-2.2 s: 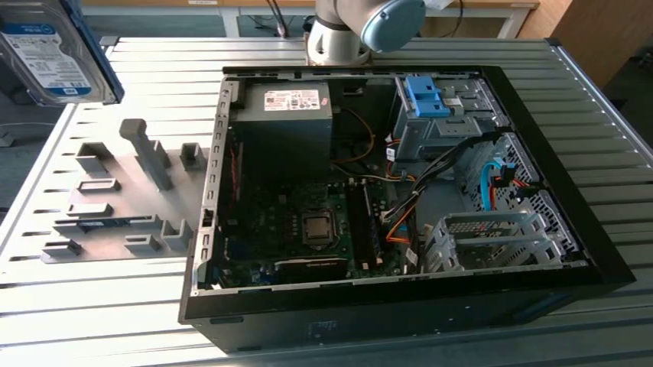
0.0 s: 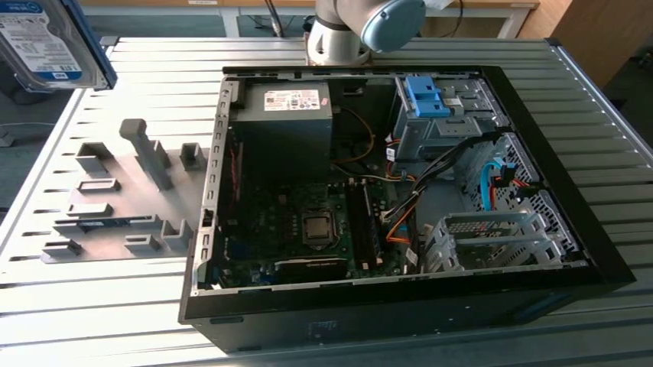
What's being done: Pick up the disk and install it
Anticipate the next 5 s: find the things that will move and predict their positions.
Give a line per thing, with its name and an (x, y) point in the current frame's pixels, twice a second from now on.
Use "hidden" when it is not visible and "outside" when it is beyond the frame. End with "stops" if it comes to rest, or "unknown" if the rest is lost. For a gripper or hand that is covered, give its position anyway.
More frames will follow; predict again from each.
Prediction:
hard disk drive: (43, 29) (38, 23) (33, 17) (28, 11) (24, 7) stops

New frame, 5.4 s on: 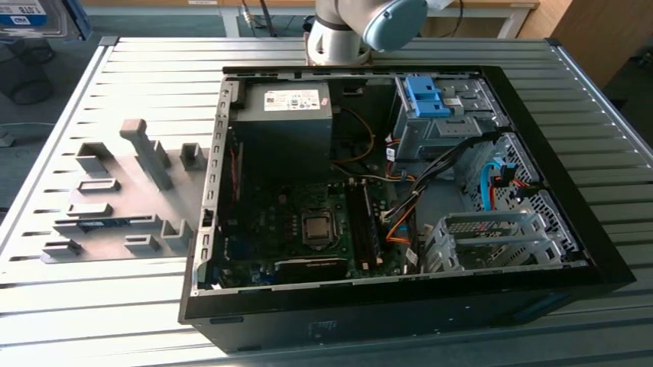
hard disk drive: (24, 7) (27, 7) (29, 7) (31, 7) (36, 7) (42, 7) (48, 7) (54, 7) (60, 7) (67, 7) (72, 7)

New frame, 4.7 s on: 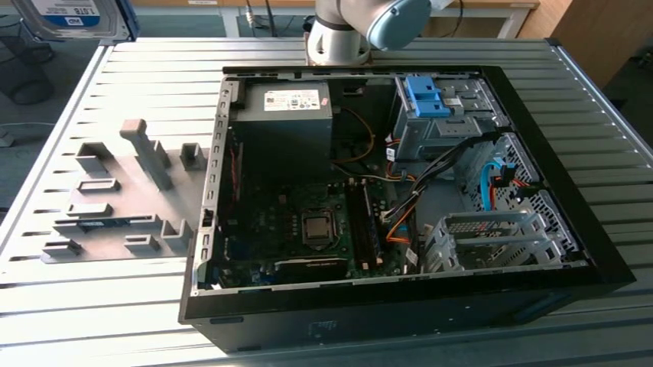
hard disk drive: (69, 7) (74, 7) (78, 7) (82, 7) (85, 7) (89, 7) (92, 7) (95, 7) (98, 7) (101, 7) (104, 7)

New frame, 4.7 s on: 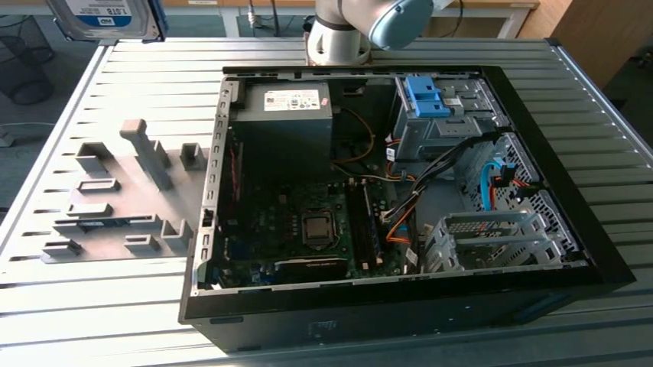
hard disk drive: (102, 7) (105, 7) (107, 7) (108, 7) (110, 7) (111, 7) (113, 7) (114, 7) (119, 7) (124, 7) (128, 7)

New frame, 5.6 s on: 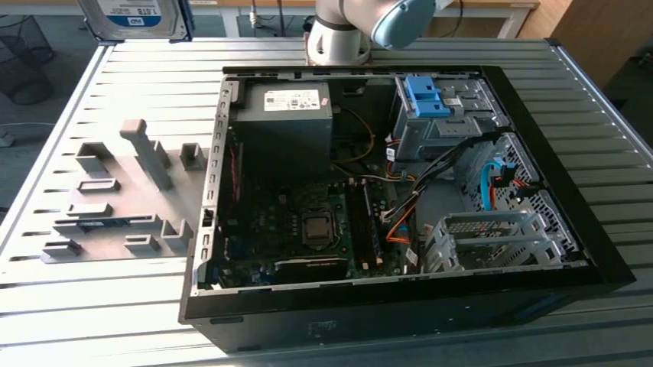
hard disk drive: (134, 7) (141, 7) (148, 7) (155, 7) (159, 7) (163, 7) (166, 7) (170, 7) (177, 7) (184, 7) (189, 7)

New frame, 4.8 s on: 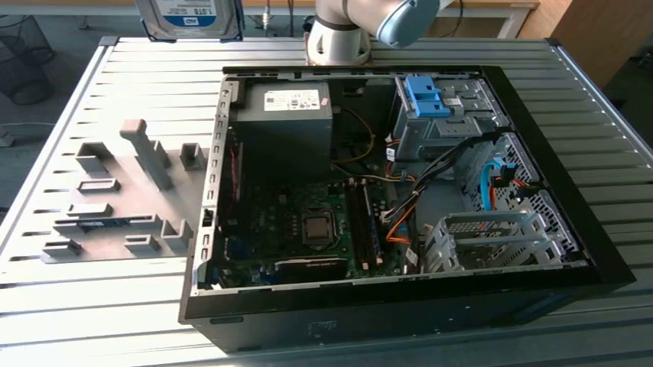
hard disk drive: (189, 7) (189, 8) (189, 8) (190, 9) (190, 9) (193, 9) (198, 9) (205, 9) (211, 9) (216, 9) (221, 9)

